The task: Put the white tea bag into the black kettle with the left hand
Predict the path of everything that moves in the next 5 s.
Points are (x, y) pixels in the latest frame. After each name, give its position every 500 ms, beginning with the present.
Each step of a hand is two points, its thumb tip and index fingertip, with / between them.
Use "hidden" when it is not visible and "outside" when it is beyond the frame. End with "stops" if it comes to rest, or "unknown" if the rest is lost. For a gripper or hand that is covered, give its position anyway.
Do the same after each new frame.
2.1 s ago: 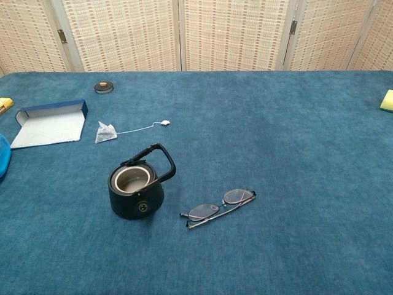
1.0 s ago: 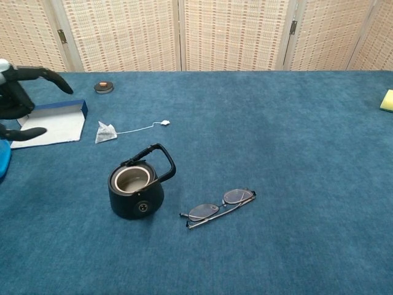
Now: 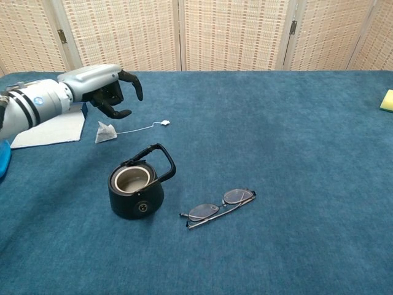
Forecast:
left robot hand: (131, 112)/(141, 100) (154, 117)/(164, 106) (170, 127)/(179, 117) (163, 130)/(171, 121) (161, 128)/(168, 120) (159, 128)/(166, 120) (160, 130)/(169, 120) (160, 133)/(167, 124) (156, 132)/(160, 127) (153, 129)/(155, 127) (149, 129)/(150, 126)

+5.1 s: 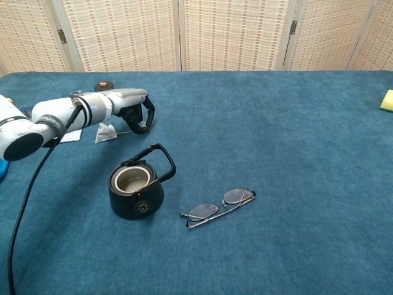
white tea bag with string and tag: (107, 133) (106, 132) (117, 123) (157, 97) (100, 84) (138, 101) (119, 147) (169, 140) (151, 143) (98, 159) (108, 159)
left robot hand: (148, 128)/(148, 126) (145, 105)/(144, 103) (150, 74)/(149, 71) (140, 35)/(140, 32) (115, 0)/(114, 0) outside (128, 42)/(126, 37) (130, 68)/(128, 63) (117, 61)/(114, 56) (109, 77)/(107, 73) (117, 84)/(115, 80)

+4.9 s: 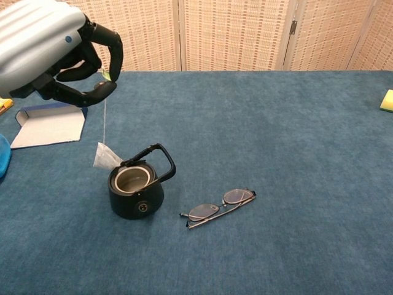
white tea bag with string and tag: (107, 157) (111, 163) (127, 166) (133, 172) (131, 180) (131, 180) (130, 181) (130, 181) (130, 181) (130, 183) (130, 187)
left robot hand: (115, 84)/(114, 81) (124, 84)/(122, 79) (132, 84)/(130, 80) (124, 99)/(122, 95) (101, 135)/(99, 132) (64, 175)/(68, 167) (30, 189)/(61, 155) (51, 202)/(95, 157) (90, 207)/(133, 168) (98, 214)/(134, 184) (91, 209)/(126, 176)

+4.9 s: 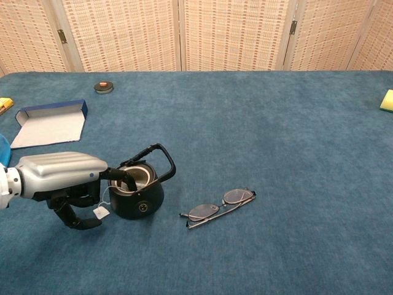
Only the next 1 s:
left robot hand: (101, 222)/(134, 192) (52, 157)/(93, 111) outside

